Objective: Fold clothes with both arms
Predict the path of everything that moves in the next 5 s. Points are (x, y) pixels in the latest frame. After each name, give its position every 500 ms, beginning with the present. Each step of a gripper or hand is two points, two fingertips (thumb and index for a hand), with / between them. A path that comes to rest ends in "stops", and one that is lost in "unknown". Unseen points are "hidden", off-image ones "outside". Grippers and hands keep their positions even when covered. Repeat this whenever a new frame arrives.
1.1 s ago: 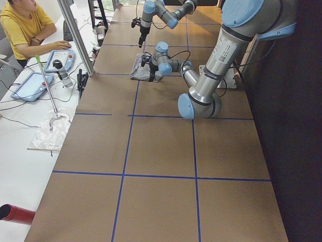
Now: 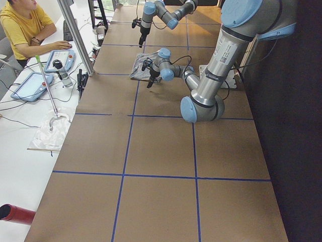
human hand on the left: (32, 44)/(33, 47) (32, 44)/(33, 47) (32, 44)/(33, 47) (32, 44)/(33, 47) (32, 44)/(33, 47) (31, 43)/(33, 46) (29, 36)/(30, 41) (26, 30)/(27, 35) (26, 20)/(26, 23) (27, 10)/(25, 9) (28, 9)/(26, 7)
robot's left gripper: (148, 87)/(151, 79) (153, 82)/(156, 73) (155, 86)/(157, 77) (153, 90)/(155, 82) (150, 87)/(152, 79) (146, 79)/(150, 70) (137, 89)/(145, 81) (132, 114)/(142, 105) (135, 125)/(143, 113) (140, 161)/(147, 145) (142, 169)/(150, 153)
robot's right gripper: (141, 48)/(144, 42) (141, 48)/(144, 42) (141, 48)/(145, 42) (142, 48)/(145, 42) (142, 49)/(145, 42) (146, 49)/(149, 43) (157, 34)/(158, 29) (161, 20)/(161, 13) (162, 15)/(162, 10) (170, 8)/(169, 4) (172, 8)/(172, 4)

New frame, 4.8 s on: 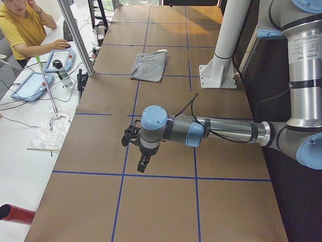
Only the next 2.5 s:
human hand on the left: (27, 3)/(25, 1) (29, 18)/(28, 18) (31, 33)/(31, 35) (32, 44)/(33, 47) stops

